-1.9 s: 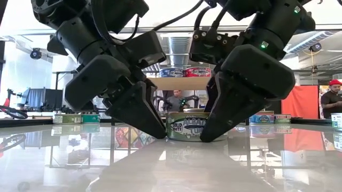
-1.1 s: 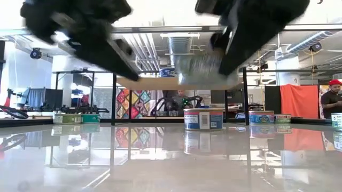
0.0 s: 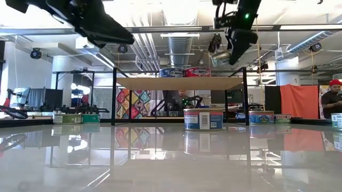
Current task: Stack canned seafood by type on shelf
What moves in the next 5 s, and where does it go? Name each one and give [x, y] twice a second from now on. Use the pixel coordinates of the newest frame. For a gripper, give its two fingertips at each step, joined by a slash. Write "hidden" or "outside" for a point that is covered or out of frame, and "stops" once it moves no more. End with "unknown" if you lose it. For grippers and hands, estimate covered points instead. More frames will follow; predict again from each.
green albacore tuna can: [223, 58] [221, 70] [220, 71] stops
robot's left gripper: [135, 41]/[134, 39] [140, 49]/[139, 48] [156, 37]/[157, 36] [209, 49]/[211, 48] [222, 57]/[225, 57] [218, 64]/[221, 64] [216, 68]/[219, 68] [216, 67]/[219, 67] [219, 43]/[223, 42] [169, 36]/[171, 35] [149, 64]/[152, 64]
robot's right gripper: [231, 64]/[228, 59] [227, 74]/[225, 69] [227, 75]/[224, 71] [226, 75]/[224, 71] [227, 75]/[224, 71] [226, 74]/[222, 72] [232, 75]/[226, 72] [239, 66]/[233, 63] [228, 60]/[226, 57] [220, 67]/[219, 63] [220, 72]/[219, 67]

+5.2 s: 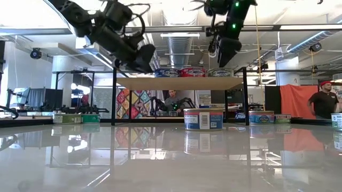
robot's left gripper: [150, 72]/[152, 72] [154, 75]/[157, 75] [149, 31]/[151, 29] [105, 0]/outside outside outside outside outside outside outside outside
robot's right gripper: [220, 69]/[219, 63] [216, 48]/[217, 47] [207, 30]/[207, 32] [200, 7]/[199, 17] outside/[192, 1] outside/[174, 9] outside outside outside outside/[164, 2] outside/[175, 15]

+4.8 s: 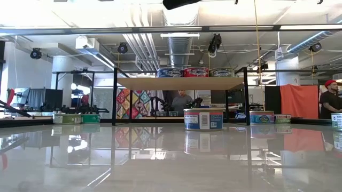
teal yellowfin tuna can: hidden hidden hidden hidden hidden hidden hidden [14, 133] [43, 133] stops
robot's right gripper: outside/[166, 6] outside/[178, 18] outside/[185, 18] outside/[183, 21] outside/[154, 8] [137, 6]/[146, 41] [93, 29]/[119, 60] [85, 29]/[114, 60] [79, 73]/[116, 89] [70, 63]/[108, 91] [47, 24]/[93, 74]

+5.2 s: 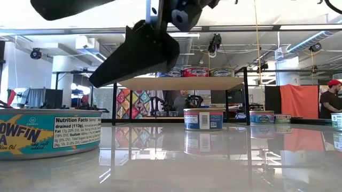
teal yellowfin tuna can: [43, 133] [46, 132] [50, 130] [51, 130] [51, 130] [51, 130] [51, 130] [57, 129] [73, 127] [72, 127] [77, 127]
robot's left gripper: outside outside outside outside outside outside outside [6, 148]/[6, 148] [46, 141]/[46, 141] [20, 133]/[20, 133] [60, 136]/[60, 136]
robot's right gripper: [44, 10]/[93, 81] [77, 112]/[117, 116] [80, 121]/[117, 110] [86, 78]/[121, 80] [81, 74]/[119, 78] [67, 69]/[111, 80] [53, 94]/[99, 101] [60, 137]/[102, 128] [57, 135]/[97, 125] [60, 137]/[97, 126] [65, 140]/[101, 127]

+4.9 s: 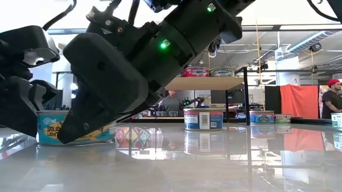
teal yellowfin tuna can: [76, 127] [79, 127] [104, 108] [123, 109] [126, 109] [124, 109] [124, 109] [123, 108] [120, 108] [120, 108] [126, 117]
robot's left gripper: [58, 137]/[58, 137] [63, 130]/[63, 130] [42, 104]/[42, 104] [56, 108]/[56, 108] [71, 108]/[71, 108] [93, 107]/[93, 107] [95, 100]/[95, 100] [95, 96]/[95, 96] [101, 99]/[101, 99] [132, 95]/[132, 95] [126, 91]/[126, 91]
robot's right gripper: [64, 140]/[100, 127] [65, 140]/[102, 129] [110, 93]/[125, 87] [121, 73]/[128, 71] [130, 102]/[136, 101] [125, 100]/[131, 101] [112, 78]/[119, 83] [133, 55]/[138, 53] [142, 87]/[149, 76] [123, 104]/[139, 95] [126, 93]/[145, 98]

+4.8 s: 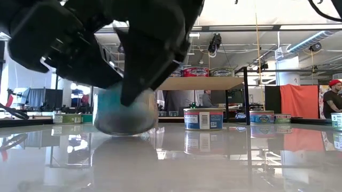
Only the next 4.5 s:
teal yellowfin tuna can: [126, 110] [126, 127] [126, 127] [127, 127] [127, 126] [127, 126] [127, 126] [127, 126] [127, 126] [124, 126]
robot's left gripper: [133, 92]/[133, 92] [83, 100]/[83, 100] [85, 127]/[85, 127] [96, 113]/[96, 113] [61, 130]/[61, 130] [63, 135]/[63, 135] [60, 131]/[60, 131] [65, 133]/[65, 133] [66, 131]/[66, 131] [70, 130]/[69, 130]
robot's right gripper: [128, 104]/[145, 98] [165, 107]/[174, 104] [152, 143]/[156, 128] [166, 133]/[164, 125] [214, 151]/[200, 132] [272, 137]/[238, 119] [249, 106]/[236, 99] [212, 68]/[205, 84] [151, 92]/[154, 95] [141, 105]/[147, 107]

